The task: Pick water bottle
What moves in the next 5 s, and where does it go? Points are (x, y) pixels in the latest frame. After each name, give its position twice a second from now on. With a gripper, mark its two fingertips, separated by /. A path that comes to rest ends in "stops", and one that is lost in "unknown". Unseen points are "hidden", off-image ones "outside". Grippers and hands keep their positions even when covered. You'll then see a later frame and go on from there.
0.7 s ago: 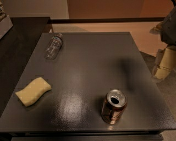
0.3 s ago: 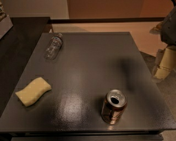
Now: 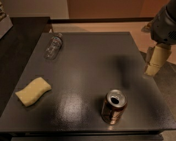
robot gripper: (147, 77)/(142, 30) (129, 68)/(123, 23) (116, 61)/(104, 19) (105, 55)/(85, 16) (94, 48)/(67, 14) (90, 49)/(56, 21) (85, 51)/(47, 29) (81, 51)/(42, 35) (78, 50)/(38, 39) (75, 51)/(38, 43) (71, 52)/(42, 47)

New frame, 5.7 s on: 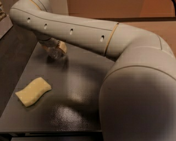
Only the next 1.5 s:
clear plastic water bottle: (56, 47) (58, 43) (61, 39) (62, 36)
robot gripper: (65, 54)/(47, 51) (67, 50)/(50, 47) (68, 46)/(52, 43) (70, 43)/(54, 40)

